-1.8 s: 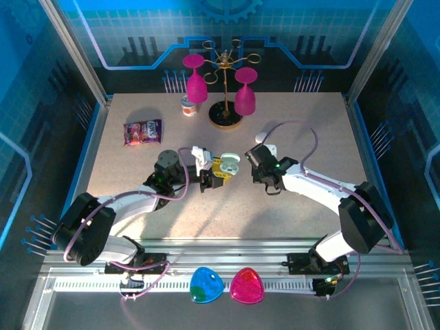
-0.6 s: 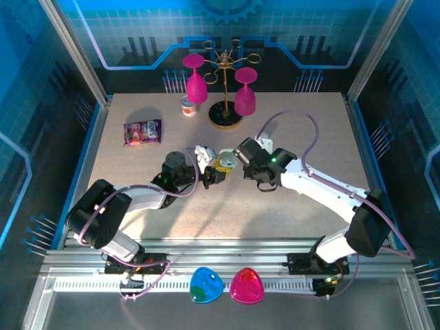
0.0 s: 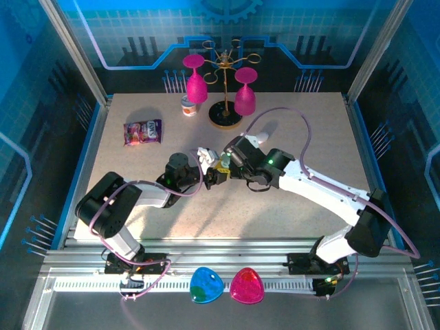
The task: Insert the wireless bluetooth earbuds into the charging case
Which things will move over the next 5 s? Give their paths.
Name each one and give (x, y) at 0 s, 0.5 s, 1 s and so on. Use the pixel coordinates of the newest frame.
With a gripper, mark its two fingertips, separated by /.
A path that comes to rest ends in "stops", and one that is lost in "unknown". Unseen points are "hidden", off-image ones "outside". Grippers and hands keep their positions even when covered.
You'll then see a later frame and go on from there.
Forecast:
mint green charging case: (228, 159) hidden hidden hidden hidden (228, 157) (229, 157) (229, 159) (232, 164) (235, 169) (236, 170)
mint green earbud: hidden hidden hidden hidden hidden hidden (233, 161) (233, 163) (236, 168) (238, 172) hidden
robot's left gripper: (228, 164)/(231, 170) (229, 163)/(233, 170) (229, 162)/(232, 169) (229, 162)/(232, 169) (229, 162)/(232, 169) (229, 160)/(233, 167) (229, 160)/(232, 167) (228, 161)/(231, 169) (231, 167)/(234, 175) stops
robot's right gripper: (237, 167)/(240, 167) (227, 162)/(229, 162) (226, 162)/(228, 162) (227, 160)/(230, 160) (225, 161)/(229, 162) (225, 160)/(234, 160) (263, 159)/(275, 161) (295, 178)/(306, 185) (296, 187)/(305, 193) (295, 190)/(302, 195) (286, 187)/(296, 190)

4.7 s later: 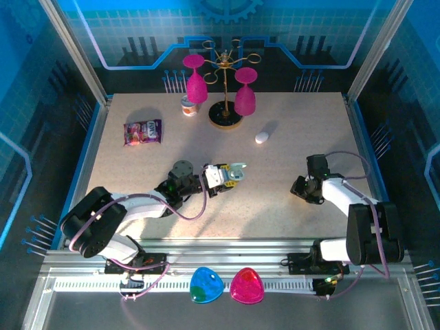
robot's right gripper: (294, 191)/(301, 194) (281, 174)/(293, 178) (236, 162)/(240, 162) (233, 166)/(235, 165) (232, 167)/(235, 166) (235, 166)/(239, 165) (230, 167)/(236, 166) (231, 167)/(236, 166) (232, 166)/(235, 166) (240, 162)/(243, 161) (243, 164)/(246, 164)

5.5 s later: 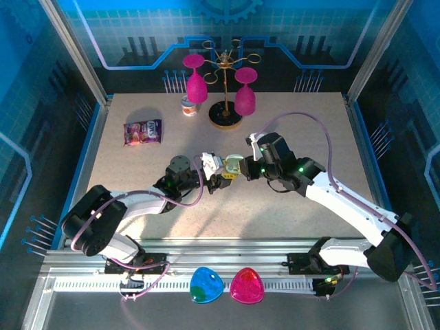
robot's right gripper: (242, 164)/(244, 163) (241, 164)/(243, 163) (240, 163)/(243, 162) (240, 163)/(247, 161) (242, 160)/(251, 158) (281, 167)/(292, 170) (291, 182)/(301, 187) (289, 185)/(298, 190) (291, 185)/(297, 188) (288, 178)/(296, 180) (286, 177)/(292, 176)

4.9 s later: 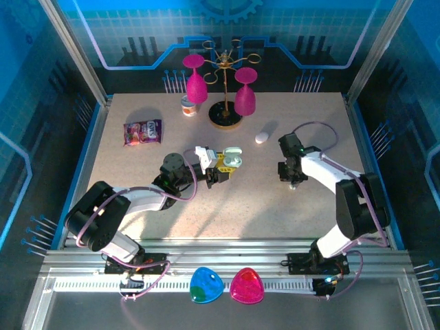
mint green earbud: (293, 187) (292, 187) (292, 187) (289, 183) hidden hidden hidden hidden hidden hidden (228, 162)
robot's right gripper: (286, 177)/(293, 177) (288, 181)/(293, 180) (289, 185)/(293, 184) (287, 182)/(290, 181) (264, 162)/(267, 162) (233, 158)/(236, 158) (225, 157)/(227, 156) (226, 156)/(228, 156) (225, 158)/(229, 157) (225, 157)/(234, 155) (233, 148)/(245, 145)

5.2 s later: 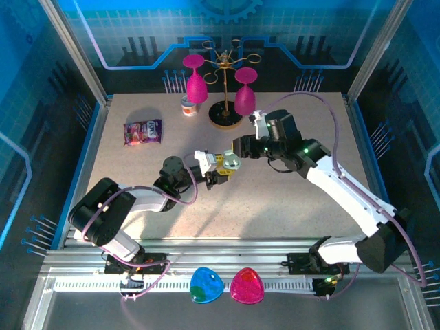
mint green charging case: (232, 160) (231, 163) (230, 161) (229, 158) (250, 155) (267, 155) (272, 157) stops
robot's left gripper: (231, 161)/(234, 169) (231, 163)/(233, 170) (231, 160)/(233, 168) (229, 156)/(232, 164) (220, 150)/(232, 172) (218, 164)/(229, 185) (199, 162)/(217, 177) (157, 179)/(181, 177) (143, 194)/(159, 177) (142, 195)/(155, 176) (143, 195)/(155, 176)
robot's right gripper: (234, 145)/(246, 143) (237, 154)/(247, 152) (238, 156)/(248, 161) (232, 156)/(234, 158) (255, 149)/(257, 152) (271, 153)/(274, 155) (275, 153)/(286, 160) (249, 152)/(266, 149) (197, 195)/(204, 176) (174, 199)/(178, 182) (174, 194)/(176, 183)

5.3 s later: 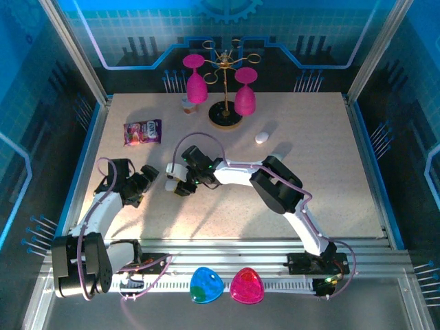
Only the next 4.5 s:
white charging case: (173, 186) (188, 182) (209, 168) (213, 165) (215, 167) (217, 170) (219, 172) stops
robot's left gripper: (143, 195)/(155, 175) (154, 183)/(167, 167) (198, 168)/(208, 169) (211, 167)/(214, 169) (213, 172)/(214, 174) (216, 172)/(216, 176) (217, 173)/(217, 177) (217, 171)/(218, 179) (219, 169)/(219, 177) (220, 170)/(220, 176)
robot's right gripper: (176, 191)/(177, 183) (190, 187)/(192, 179) (214, 174)/(216, 164) (218, 172)/(220, 162) (221, 174)/(227, 156) (225, 173)/(229, 159) (224, 176)/(225, 170) stops

